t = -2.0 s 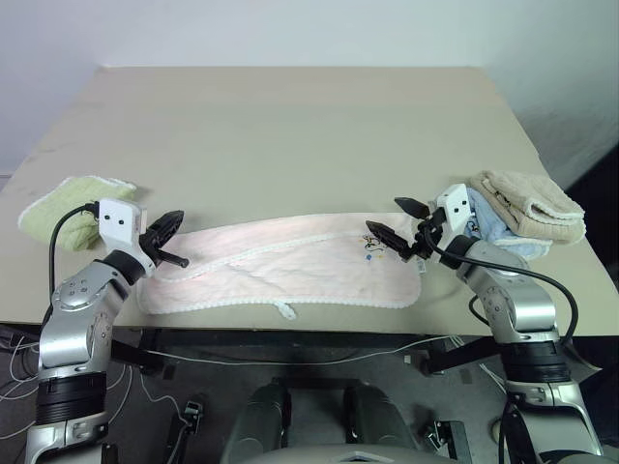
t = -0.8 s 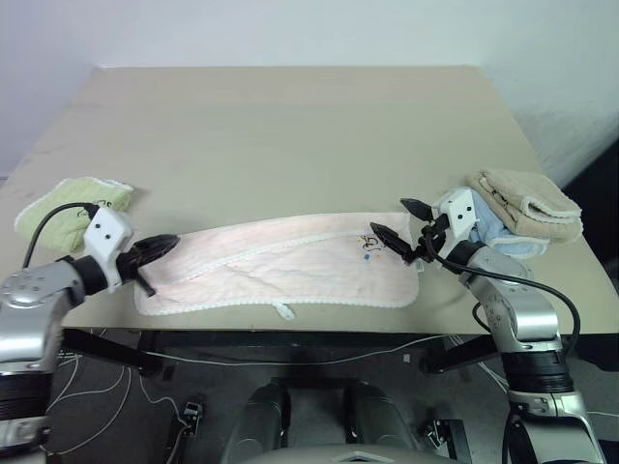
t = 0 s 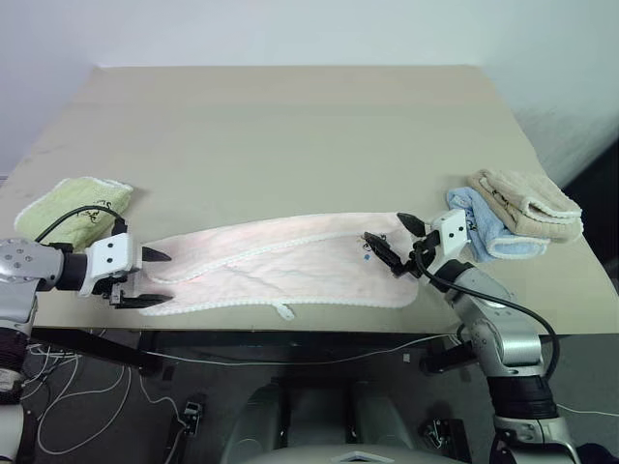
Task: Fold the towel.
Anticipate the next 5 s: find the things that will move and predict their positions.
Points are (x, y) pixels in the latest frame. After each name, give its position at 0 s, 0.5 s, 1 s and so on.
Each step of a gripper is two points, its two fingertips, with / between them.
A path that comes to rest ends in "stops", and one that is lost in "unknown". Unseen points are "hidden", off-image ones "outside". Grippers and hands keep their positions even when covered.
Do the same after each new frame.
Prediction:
pink towel: (284, 264) (284, 264) (284, 264) (284, 264) (284, 263) (284, 263) (284, 262) (284, 262) (284, 262) (292, 233) (310, 161)
left gripper: (172, 258)/(173, 298) (172, 268)/(173, 291) (169, 268)/(173, 280) (166, 262)/(174, 274) (171, 257)/(180, 279) (174, 260)/(180, 270) (170, 249)/(176, 255) (176, 246)/(182, 253) (179, 249)/(185, 255) (175, 208)/(180, 214) (161, 103)/(167, 110)
right gripper: (397, 213)/(364, 232) (394, 215)/(362, 234) (400, 210)/(367, 232) (403, 204)/(371, 229) (402, 202)/(371, 228) (402, 202)/(371, 228) (417, 196)/(394, 232) (411, 191)/(398, 231) (399, 211)/(398, 228) (417, 183)/(420, 190) (474, 90)/(476, 98)

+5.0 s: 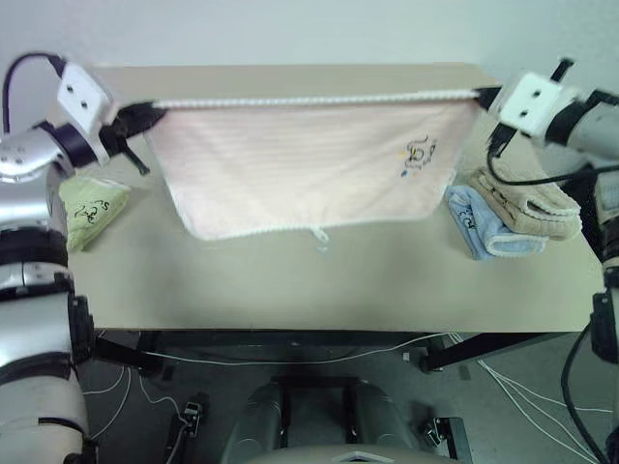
pink towel: (310, 161) (308, 193) (309, 261) (305, 247) (307, 244) (308, 243) (308, 243) (308, 243) (308, 243) (308, 243) (319, 242)
left gripper: (161, 103)/(167, 110) (159, 201)/(164, 208) (148, 281)/(155, 288) (170, 213)/(176, 219) (185, 220)/(192, 229) (173, 211)/(193, 231) (168, 200)/(197, 228) (190, 207)/(214, 239) (211, 214)/(231, 250) (223, 222)/(241, 258) (227, 224)/(244, 259)
right gripper: (474, 90)/(476, 98) (473, 202)/(473, 208) (477, 294)/(473, 303) (447, 223)/(443, 230) (435, 213)/(431, 222) (450, 193)/(439, 220) (465, 179)/(447, 220) (444, 203)/(439, 239) (424, 226)/(431, 258) (420, 240)/(427, 261) (440, 241)/(442, 248)

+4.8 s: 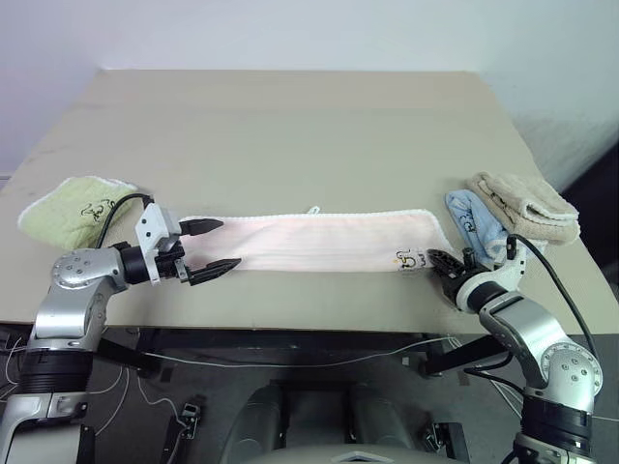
pink towel: (308, 243) (337, 240) (323, 243) (304, 246) (302, 247) (300, 247) (299, 247) (299, 247) (303, 248) (305, 248) (274, 241)
left gripper: (224, 223)/(242, 259) (230, 224)/(247, 259) (237, 224)/(254, 259) (243, 229)/(261, 264) (239, 234)/(259, 267) (231, 236)/(254, 267) (222, 239)/(250, 267) (223, 253)/(233, 267) (229, 248)/(229, 258) (223, 248)/(224, 255) (182, 229)/(184, 235)
right gripper: (427, 249)/(428, 256) (460, 228)/(463, 235) (406, 228)/(409, 234) (344, 246)/(347, 249) (335, 251)/(337, 254) (338, 246)/(339, 249) (341, 241)/(340, 245) (345, 225)/(344, 229) (349, 214)/(348, 218) (354, 215)/(353, 219) (361, 215)/(360, 219)

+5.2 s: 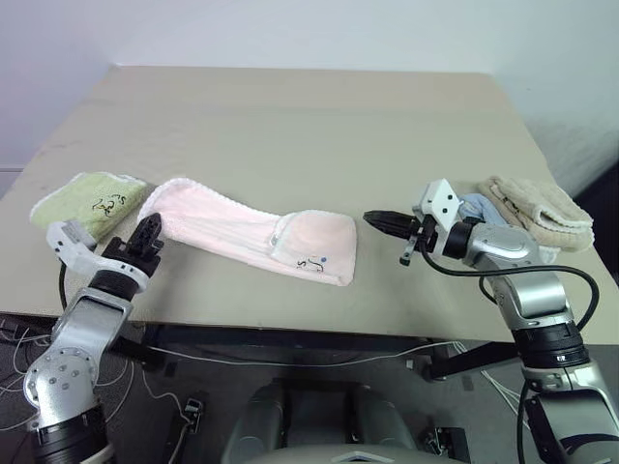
pink towel: (254, 237) (298, 240) (317, 241) (315, 246) (315, 246) (314, 249) (313, 249) (311, 248) (317, 250) (329, 253) (305, 230)
left gripper: (158, 214)/(160, 219) (302, 241)/(302, 245) (352, 250)/(355, 253) (346, 241)/(368, 265) (287, 201)/(305, 214) (302, 246)/(304, 249) (287, 232)/(287, 236) (271, 229)/(267, 235) (291, 247)/(288, 253) (307, 259)/(305, 263) (284, 235)/(283, 239)
right gripper: (364, 214)/(363, 218) (374, 211)/(373, 215) (380, 210)/(379, 214) (381, 210)/(380, 214) (357, 203)/(356, 207) (320, 246)/(319, 250) (330, 236)/(329, 240) (347, 218)/(346, 222) (352, 214)/(351, 218) stops

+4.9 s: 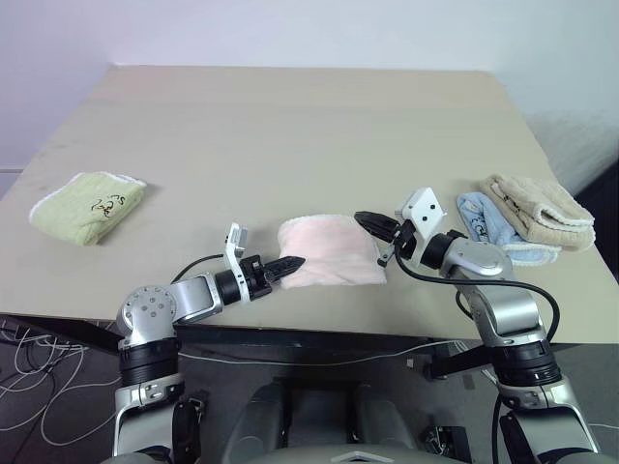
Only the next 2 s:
pink towel: (329, 251) (209, 147) (157, 162) (105, 177) (75, 186)
left gripper: (305, 258)/(303, 262) (203, 143)/(202, 149) (164, 169)/(164, 176) (125, 195)/(126, 203) (145, 225)/(144, 235)

